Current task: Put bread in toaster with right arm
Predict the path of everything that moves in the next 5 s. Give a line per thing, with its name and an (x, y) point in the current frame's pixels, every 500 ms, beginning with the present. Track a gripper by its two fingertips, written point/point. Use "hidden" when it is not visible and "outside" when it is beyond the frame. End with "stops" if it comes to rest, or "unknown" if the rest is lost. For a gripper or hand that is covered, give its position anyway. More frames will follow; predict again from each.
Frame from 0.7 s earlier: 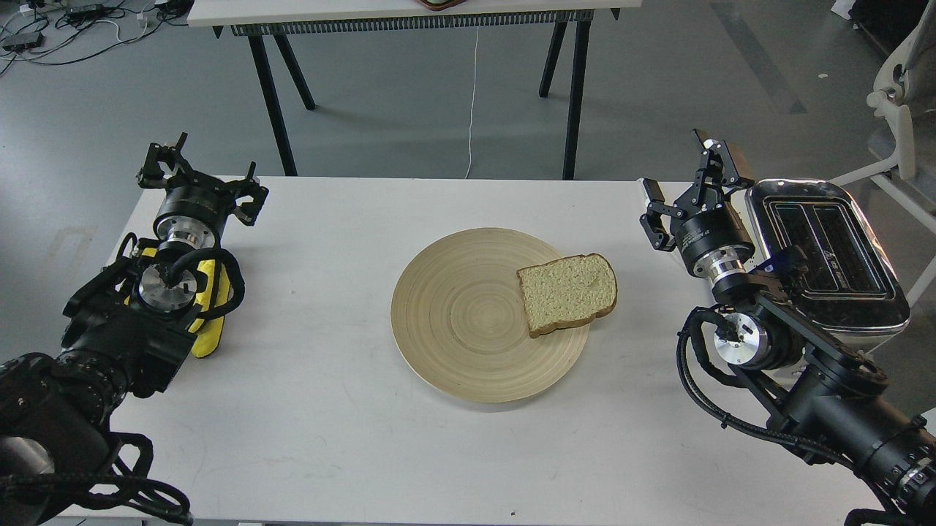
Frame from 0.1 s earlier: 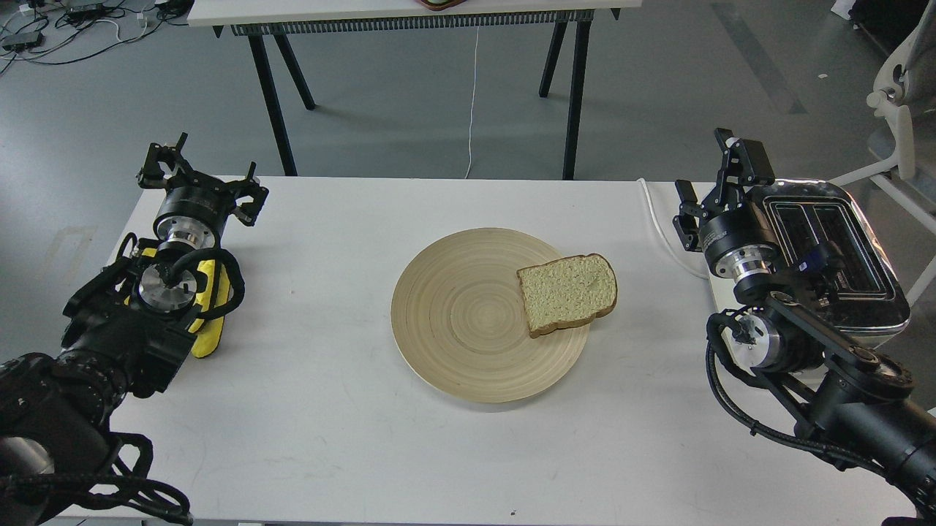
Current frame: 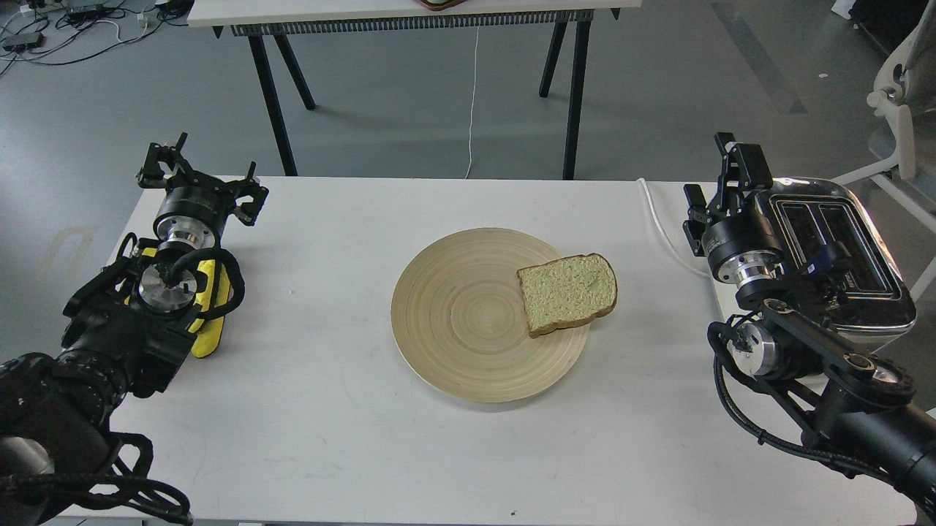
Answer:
slice of bread: (566, 294) (566, 294) (566, 294) (566, 293) (564, 289) (585, 255) (682, 223) (788, 226) (838, 228) (823, 237) (815, 243)
robot's right gripper: (724, 139)/(696, 185) (710, 167)/(697, 210) (674, 223)/(674, 263) (612, 265)/(618, 299) (596, 275)/(599, 288) (617, 253)/(617, 255) (846, 73)/(846, 75) outside (871, 208)/(885, 225) (838, 193)/(861, 226) (845, 163)/(863, 198)

